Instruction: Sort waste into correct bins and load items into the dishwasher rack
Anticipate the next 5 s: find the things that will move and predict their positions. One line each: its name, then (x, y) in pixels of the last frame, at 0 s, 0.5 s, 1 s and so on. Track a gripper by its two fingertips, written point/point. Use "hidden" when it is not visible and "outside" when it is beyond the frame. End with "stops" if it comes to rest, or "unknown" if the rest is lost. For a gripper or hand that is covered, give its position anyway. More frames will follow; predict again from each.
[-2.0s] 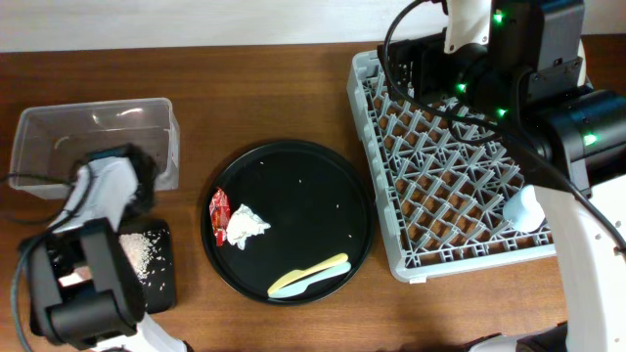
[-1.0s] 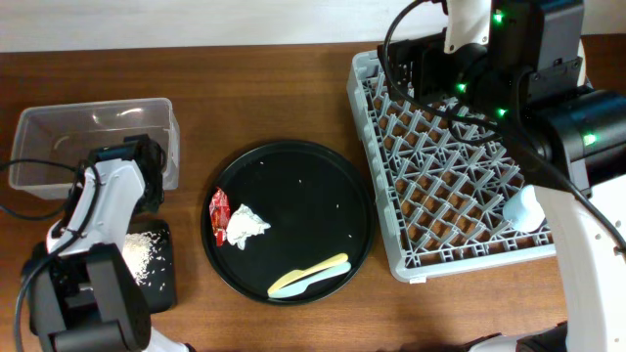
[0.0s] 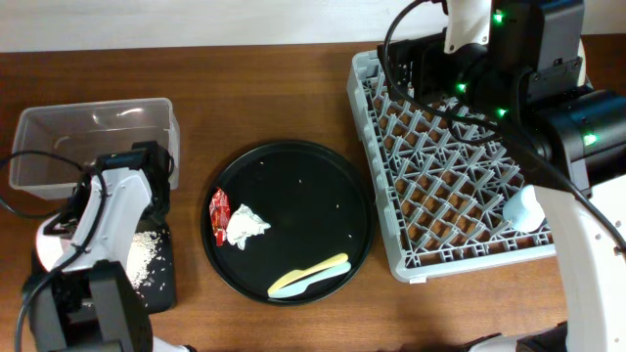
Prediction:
pink bowl: (64, 242) (63, 242) (73, 223) (121, 205) (206, 177) (284, 179) (293, 185) (298, 189) (298, 189) (304, 172) (318, 130)
robot's left gripper: (44, 233)/(44, 233) (46, 228)/(46, 228) (56, 210)/(56, 210) (75, 240)/(75, 240) (172, 161)/(172, 161) (263, 173)/(263, 173) (251, 166)/(294, 174) (93, 149)/(162, 141) (63, 179)/(141, 167) (78, 223)/(153, 211) (82, 236)/(156, 225)
robot's right gripper: (380, 50)/(441, 35) (380, 50)/(441, 35) (380, 50)/(441, 35) (380, 50)/(441, 35) (380, 50)/(441, 35) (380, 50)/(441, 35) (380, 53)/(440, 38) (337, 144)/(369, 135) (320, 186)/(344, 177) (320, 194)/(329, 191) (333, 175)/(333, 175)

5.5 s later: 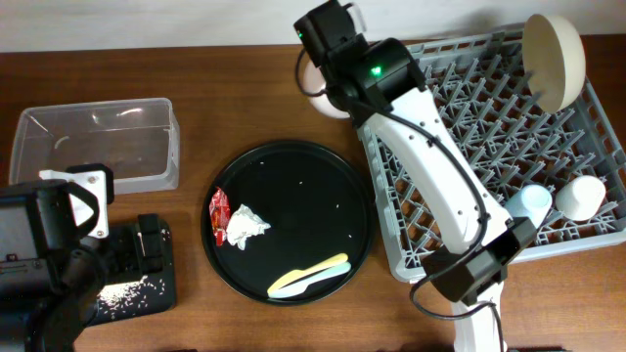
pink bowl: (332, 88) (411, 69) (491, 51) (470, 73) (464, 79) (463, 84) (464, 77) (476, 78) (467, 80) (458, 82) hidden
robot's right gripper: (376, 66)/(376, 66) (503, 34)/(503, 34) (499, 46)/(499, 46) (481, 64)/(481, 64) (468, 75)/(468, 74) (469, 77)/(469, 76) (468, 71)/(468, 71) (485, 74)/(485, 74) (469, 76)/(469, 76) (462, 79)/(464, 79) (439, 86)/(444, 84)

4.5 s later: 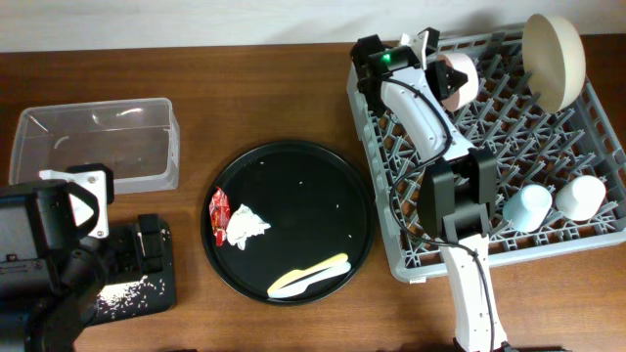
pink bowl: (458, 82) hidden hidden (425, 107) (425, 107) (425, 107) (425, 107) (425, 107) (425, 107) hidden (425, 107)
robot's left gripper: (82, 236)/(156, 225) (82, 236)/(156, 225) (82, 236)/(156, 225) (82, 236)/(156, 225) (82, 236)/(156, 225) (82, 236)/(156, 225) (105, 168)/(176, 165) (194, 174)/(245, 171) (190, 192)/(241, 190) (144, 194)/(201, 181) (75, 219)/(134, 186)
robot's right gripper: (462, 79)/(464, 79) (439, 86)/(444, 84) (408, 98)/(423, 91) (402, 35)/(445, 37) (423, 54)/(501, 56) (421, 55)/(498, 56) (421, 55)/(498, 56) (421, 54)/(498, 55) (420, 52)/(497, 53) (339, 156)/(386, 143) (314, 203)/(342, 181)

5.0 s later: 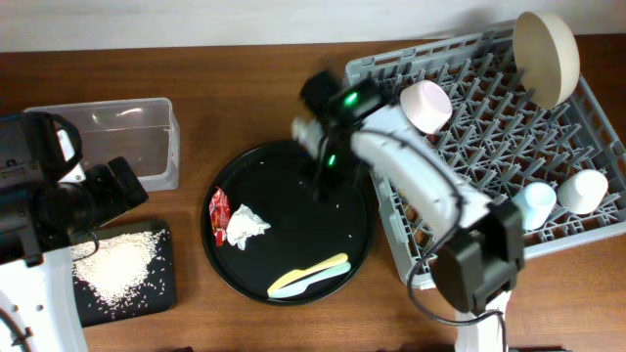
yellow plastic knife: (307, 273) (307, 273) (305, 268) (300, 257) hidden (414, 168) (406, 171) (394, 177) (389, 179) stops
robot's right gripper: (314, 203)/(342, 181) (314, 279)/(323, 251) (316, 272)/(319, 249) (318, 258)/(320, 250) (322, 250)/(323, 249) (362, 169)/(362, 168) (392, 159)/(393, 159) (382, 177)/(407, 166) (329, 257)/(338, 235) (319, 277)/(319, 250) (324, 284)/(322, 253)

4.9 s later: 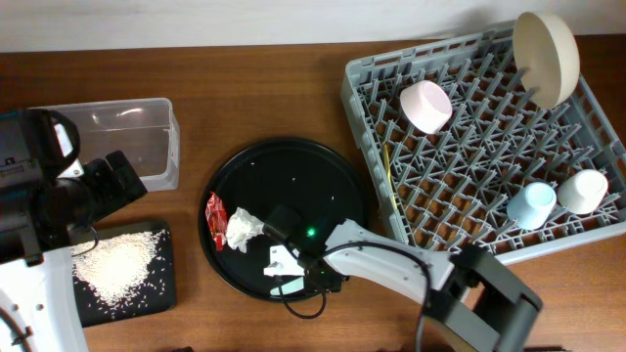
light blue plastic knife: (310, 277) (309, 275) (311, 272) (312, 269) (312, 267) (311, 266) (311, 265) (308, 260) (306, 254) (310, 244) (311, 242)
round black tray: (285, 219) (284, 217) (283, 215) (282, 214) (281, 213) (280, 211) (280, 210) (280, 210) (278, 207) stops
robot's right gripper: (322, 285)/(320, 253) (320, 276)/(317, 249) (318, 263)/(316, 241) (306, 277)/(304, 245) (313, 280)/(311, 248) (314, 268)/(313, 254) (310, 258)/(310, 238) (300, 267)/(298, 241) (298, 261)/(298, 244) (296, 232)/(299, 215) (311, 260)/(311, 232)

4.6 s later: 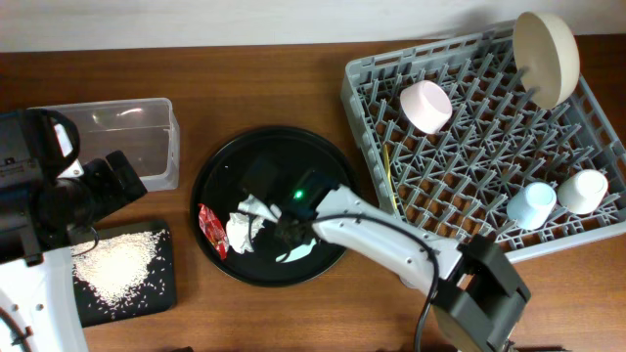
light blue plastic knife: (311, 242) (312, 242) (312, 242) (313, 244) (311, 229) (312, 226) (347, 198) (382, 171) (402, 159) (398, 169) (395, 178)
round black tray: (276, 206) (276, 206) (276, 206) (276, 206) (291, 190) stops
red wrapper: (212, 231) (212, 231) (212, 231) (212, 231) (224, 186) (227, 196) stops
crumpled white napkin: (244, 232) (244, 232) (244, 232) (244, 232) (248, 198) (256, 208) stops
robot's right gripper: (297, 224)/(303, 202) (309, 262)/(309, 232) (307, 265)/(304, 232) (308, 254)/(307, 243) (305, 242)/(305, 241) (316, 239)/(316, 238) (295, 154)/(296, 153) (406, 101)/(406, 101) (390, 147)/(393, 146) (371, 140)/(401, 134) (381, 113)/(434, 96)

